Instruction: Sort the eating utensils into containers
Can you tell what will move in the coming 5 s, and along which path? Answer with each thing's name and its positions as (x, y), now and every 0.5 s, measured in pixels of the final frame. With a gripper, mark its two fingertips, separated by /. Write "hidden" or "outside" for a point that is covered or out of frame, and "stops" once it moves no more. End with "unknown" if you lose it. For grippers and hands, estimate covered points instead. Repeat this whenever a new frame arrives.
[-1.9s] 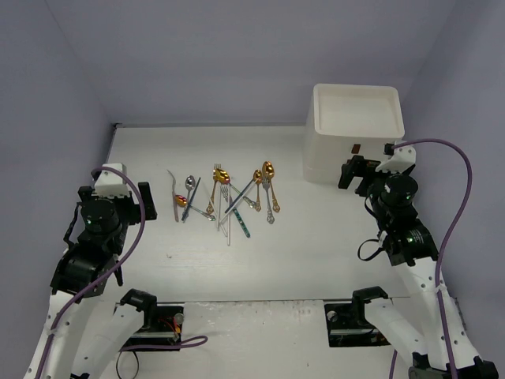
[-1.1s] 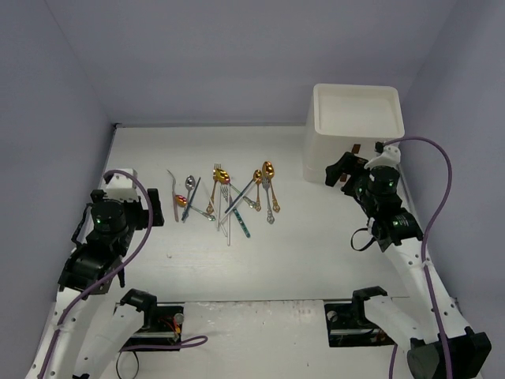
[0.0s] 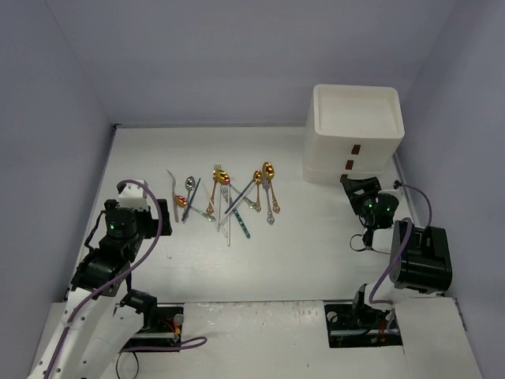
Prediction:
white plastic drawer cabinet: (352, 133) (352, 133) (352, 133) (352, 133) (352, 133) (352, 133) (352, 133) (352, 136) (353, 143) stops
white drawer with brown tab: (342, 173) (342, 173) (342, 173) (342, 173) (342, 173) (342, 175) (342, 179) (343, 186) (344, 196) (344, 199) (345, 202)
robot's right gripper: (343, 179)/(349, 191) (339, 183)/(344, 195) (338, 180)/(342, 190) (340, 173)/(343, 183) (339, 175)/(342, 184) (340, 174)/(342, 180) (342, 178)/(342, 180) (342, 195)/(343, 197) (343, 209)/(344, 210) (343, 213)/(344, 214) (343, 219)/(344, 220)

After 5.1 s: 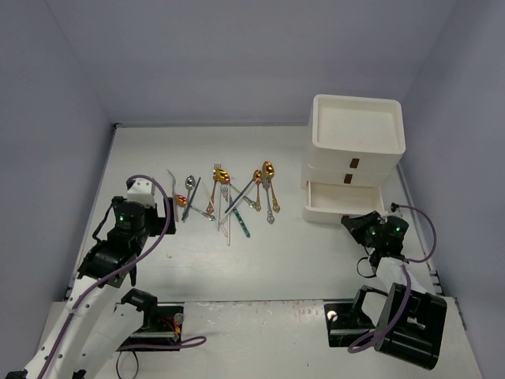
white chopstick: (237, 204) (237, 204) (237, 204) (237, 204) (237, 204) (237, 204) (237, 204) (237, 204) (237, 205) (244, 201) (259, 204)
robot's right gripper: (343, 220)/(344, 221) (344, 210)/(355, 222) (344, 182)/(362, 190) (278, 189)/(297, 188) (253, 196)/(261, 198) (242, 199)/(249, 202) (239, 198)/(245, 202) (238, 198)/(244, 202) (239, 200)/(244, 203) (242, 200)/(244, 202) (256, 190)/(258, 192)

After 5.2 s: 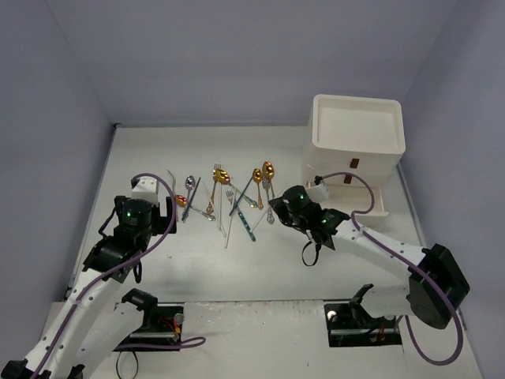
white chopstick: (269, 208) (321, 195) (340, 194) (339, 199) stops
dark blue chopstick: (241, 196) (241, 196) (241, 196) (241, 196) (241, 196) (241, 196) (242, 196) (242, 197) (252, 191) (287, 195) (332, 198)
robot's right gripper: (271, 202)/(272, 204) (325, 191)/(325, 194) (346, 195)/(346, 197) (344, 187)/(345, 196) (290, 180)/(300, 189) (239, 194)/(251, 199) (238, 199)/(247, 203) (240, 199)/(244, 201) (241, 192)/(244, 193) (288, 209)/(290, 210) (335, 198)/(335, 200)

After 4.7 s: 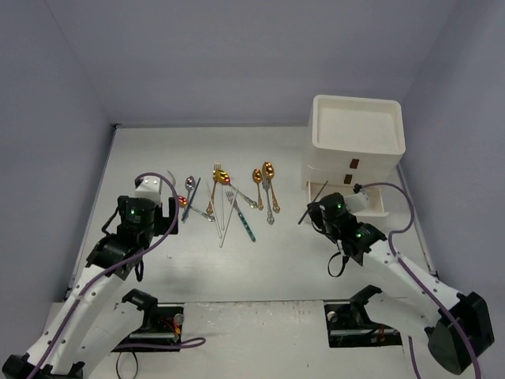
dark blue chopstick: (313, 202) (349, 195) (339, 193) stops
white chopstick: (229, 218) (229, 218) (229, 218) (229, 218) (229, 218) (230, 218) (230, 217) (270, 200) (324, 200) (342, 196) (340, 197)
robot's right gripper: (309, 205)/(310, 207) (343, 196)/(344, 199) (333, 178)/(338, 191) (248, 196)/(262, 199) (223, 214)/(234, 216) (227, 213)/(233, 214) (229, 212)/(231, 212) (265, 186)/(267, 188) (324, 197)/(325, 199) (351, 194)/(352, 196) (340, 179)/(345, 188)

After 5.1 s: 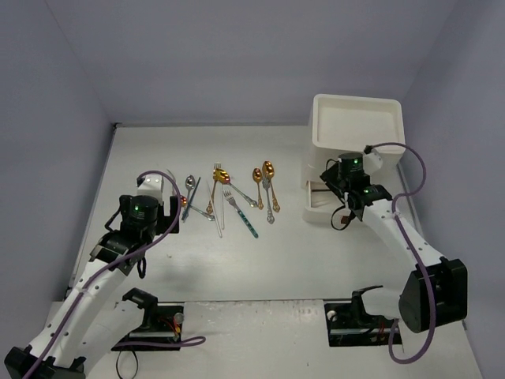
white chopstick: (214, 210) (214, 210) (214, 210) (215, 209) (224, 207) (250, 205) (277, 203) (308, 203) (339, 202) stops
robot's right gripper: (325, 174)/(332, 182) (234, 196)/(243, 194) (207, 213)/(215, 209) (211, 215)/(216, 212) (215, 212)/(217, 211) (229, 196)/(232, 195) (284, 217)/(286, 219) (330, 201)/(331, 203) (343, 181)/(346, 193) (261, 189)/(273, 191) (220, 212)/(231, 210)

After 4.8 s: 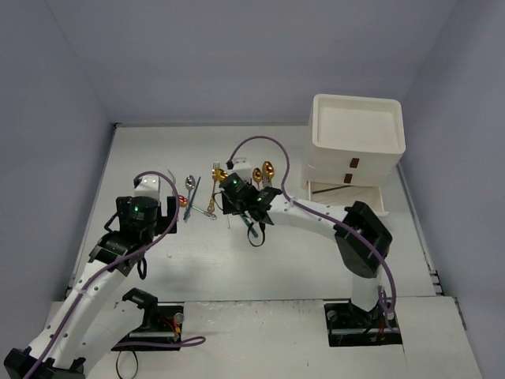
white chopstick: (225, 202) (225, 202) (224, 200) (225, 194) (229, 193) (284, 205) (330, 200) (338, 199) stops
robot's left gripper: (136, 217)/(169, 217) (135, 217)/(169, 217) (135, 217)/(169, 216) (135, 217)/(169, 216) (135, 217)/(169, 216) (135, 217)/(169, 216) (135, 217)/(169, 216) (137, 217)/(170, 217) (160, 215)/(188, 214) (192, 195)/(201, 197) (191, 198)/(199, 199)
robot's right gripper: (227, 204)/(238, 203) (221, 214)/(231, 211) (220, 207)/(228, 205) (224, 198)/(226, 198) (225, 194)/(228, 194) (278, 201)/(280, 202) (332, 198)/(333, 200) (349, 184)/(353, 198) (334, 173)/(346, 183) (318, 181)/(333, 187) (316, 187)/(331, 192)

